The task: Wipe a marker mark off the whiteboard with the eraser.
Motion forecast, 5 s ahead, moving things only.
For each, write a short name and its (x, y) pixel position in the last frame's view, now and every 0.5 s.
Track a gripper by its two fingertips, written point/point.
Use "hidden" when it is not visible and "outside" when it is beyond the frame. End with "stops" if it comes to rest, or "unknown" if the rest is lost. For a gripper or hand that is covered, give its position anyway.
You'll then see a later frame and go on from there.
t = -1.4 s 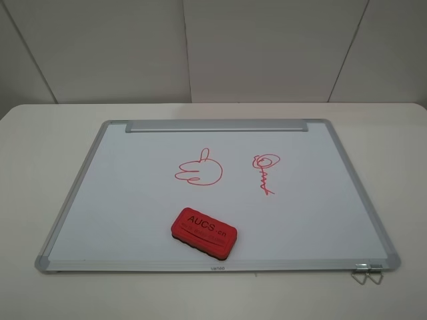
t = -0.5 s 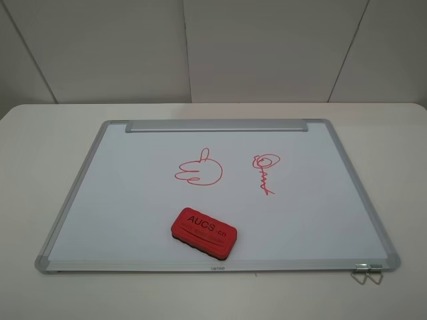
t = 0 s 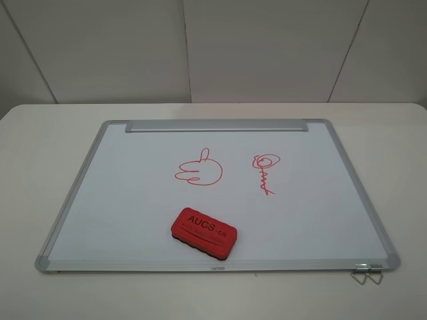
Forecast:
red whiteboard eraser: (204, 233) (204, 233) (204, 233) (204, 233) (204, 233) (204, 233) (204, 233) (204, 233) (207, 232) (206, 227) (198, 187)
black robot gripper: outside outside outside (246, 197)/(264, 191) (222, 219)/(245, 197) (197, 242)/(226, 203) (192, 252)/(220, 209) (196, 254)/(219, 215) (196, 247)/(214, 221) (195, 242)/(213, 216) (185, 197)/(207, 176)

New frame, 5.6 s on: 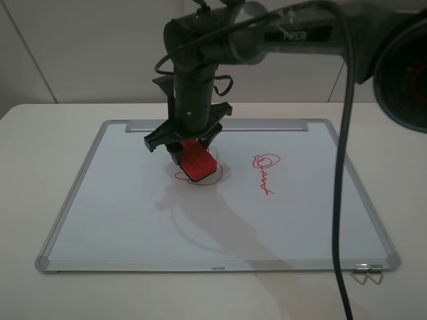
red whiteboard eraser: (193, 158) (180, 171) (178, 175) (203, 160) (223, 150) (209, 157) (180, 173) (173, 179) (190, 178) (209, 172) (214, 160)
black robot gripper: (178, 165)/(203, 148) (167, 180)/(191, 162) (165, 185)/(189, 167) (189, 167)/(213, 153) (208, 155)/(233, 144) (194, 164)/(219, 150) (167, 182)/(191, 165) (160, 190)/(184, 172) (177, 188)/(202, 171) (195, 181)/(221, 165) (199, 168)/(226, 153)

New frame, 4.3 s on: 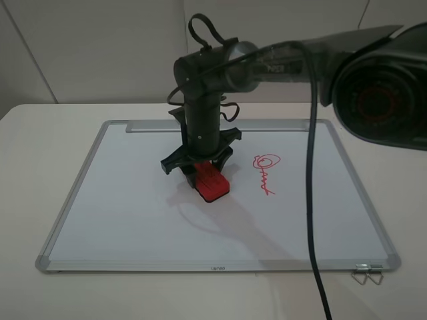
red whiteboard eraser: (207, 177) (212, 165) (217, 153) (234, 148) (303, 178) (334, 208) (341, 220) stops
black robot gripper: (193, 187)/(218, 171) (197, 174)/(224, 159) (201, 160)/(230, 146) (218, 155)/(248, 143) (284, 180)/(319, 172) (314, 209)/(350, 202) (319, 220)/(358, 214) (318, 220)/(359, 215) (317, 221)/(360, 215) outside outside

